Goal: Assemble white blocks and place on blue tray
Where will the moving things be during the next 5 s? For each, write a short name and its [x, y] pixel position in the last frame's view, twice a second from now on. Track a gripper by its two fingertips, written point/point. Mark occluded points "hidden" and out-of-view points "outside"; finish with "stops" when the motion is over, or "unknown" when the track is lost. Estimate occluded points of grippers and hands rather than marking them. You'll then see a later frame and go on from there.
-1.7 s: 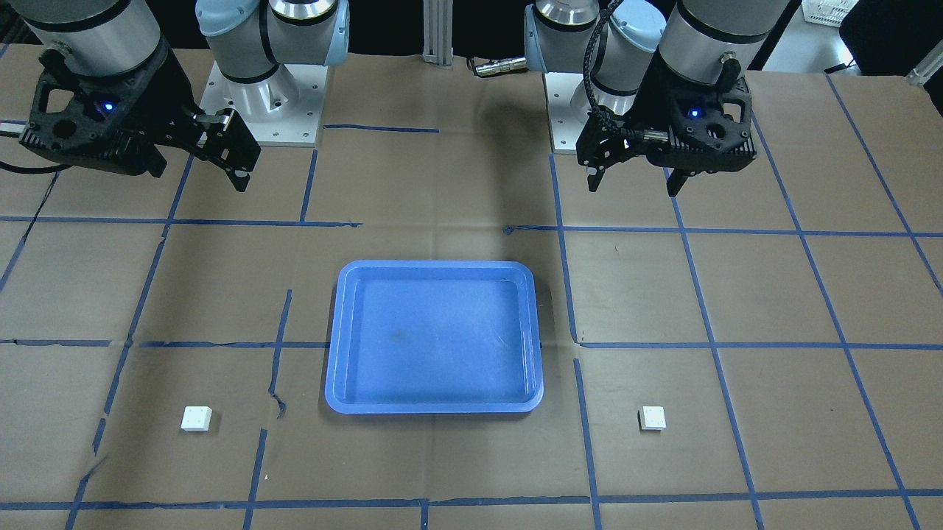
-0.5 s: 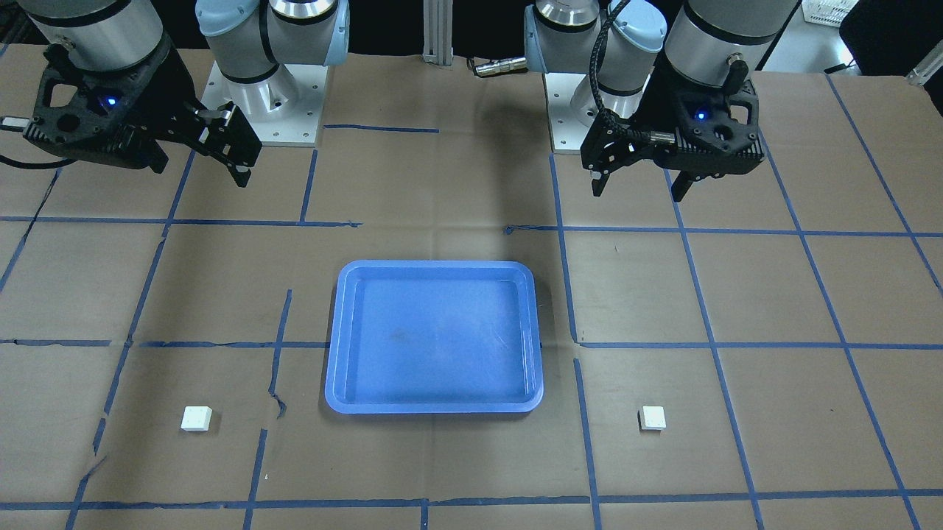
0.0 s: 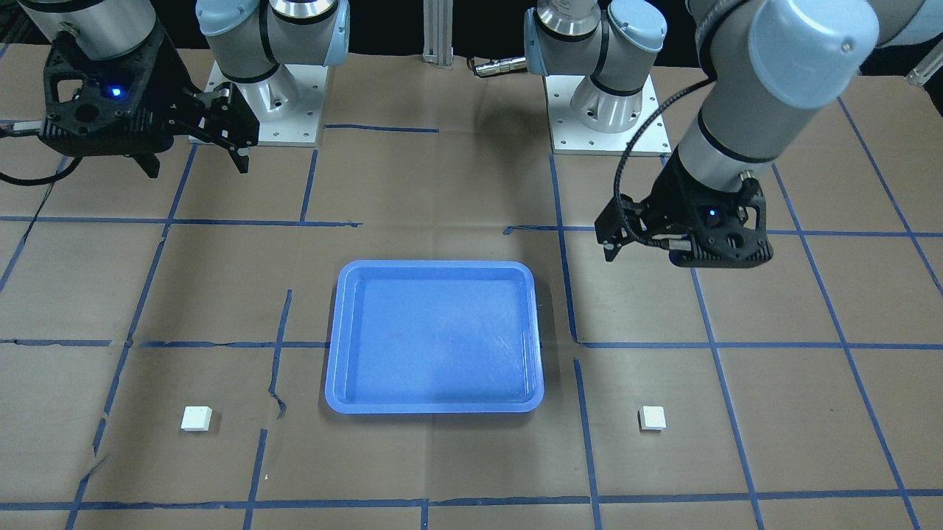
white block: [651, 418] [651, 418] [651, 418] [652, 418] [647, 417] [610, 400] [534, 367] [464, 338] [433, 331] stops
robot's left gripper: [678, 260]/[611, 258] [697, 373]/[637, 371] [693, 421]/[637, 415] [670, 416]/[627, 412] [660, 416]/[639, 413] [630, 411]/[613, 396] [550, 376]/[543, 355] [465, 346]/[464, 326] [436, 341]/[436, 321] [432, 347]/[434, 310] [448, 336]/[443, 286]
robot's right gripper: [243, 170]/[162, 174] [224, 171]/[151, 211] [166, 207]/[118, 270] [104, 259]/[74, 331] [102, 300]/[82, 373] [147, 326]/[128, 393] [177, 354]/[160, 414] [191, 376]/[177, 433] [196, 379]/[185, 435] [199, 382]/[188, 435] [199, 394]/[192, 429]

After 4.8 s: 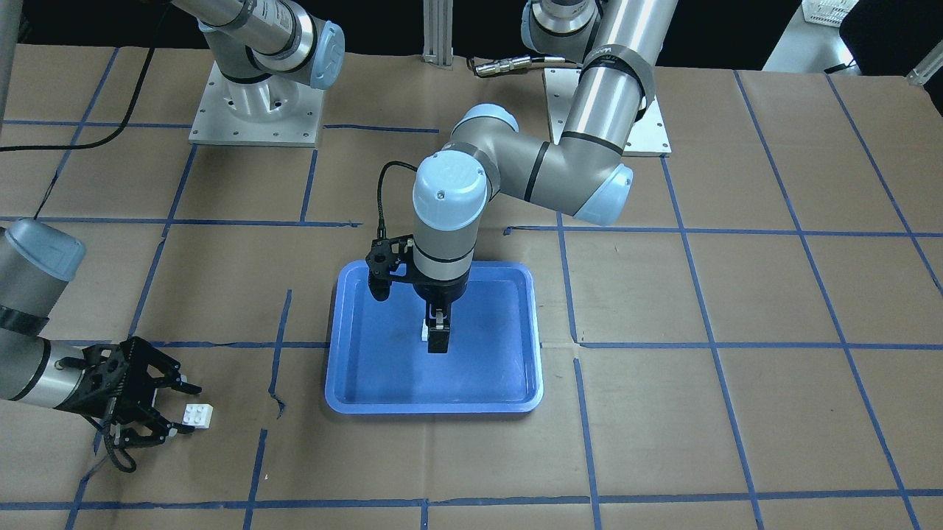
white block: [197, 415] [189, 415] [180, 415] [183, 406] [221, 368] [280, 355] [342, 346] [397, 337] [403, 333] [409, 330] [413, 328]
robot's left gripper: [436, 346]/[435, 297] [472, 308]/[454, 257] [559, 274]/[503, 235] [648, 219]/[575, 200] [679, 188]/[605, 183] stops
robot's right gripper: [199, 391]/[191, 430] [198, 399]/[192, 426] [194, 403]/[189, 425] [171, 401]/[164, 424] [215, 360]/[210, 384] [311, 337]/[309, 359] [383, 331]/[379, 351] [397, 327]/[393, 346] [403, 326]/[401, 344] [410, 320]/[408, 338] [411, 318]/[409, 336]

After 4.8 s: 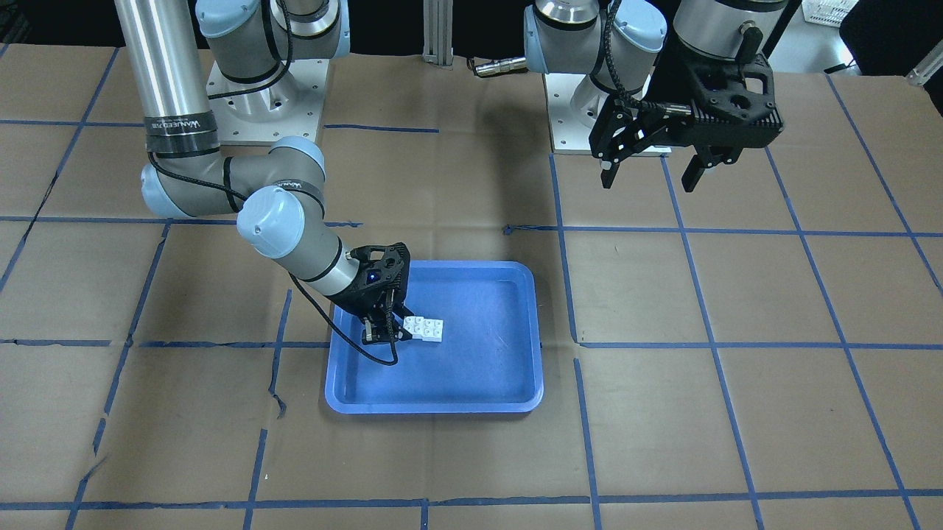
robot's right gripper: [411, 318]/[409, 336] [411, 318]/[409, 336] [412, 321]/[410, 339] [412, 321]/[410, 339] [412, 320]/[410, 338] [412, 321]/[410, 339] [414, 319]/[412, 340] [417, 304]/[410, 348] [415, 306]/[402, 354] [396, 296]/[374, 347] [335, 273]/[291, 321]

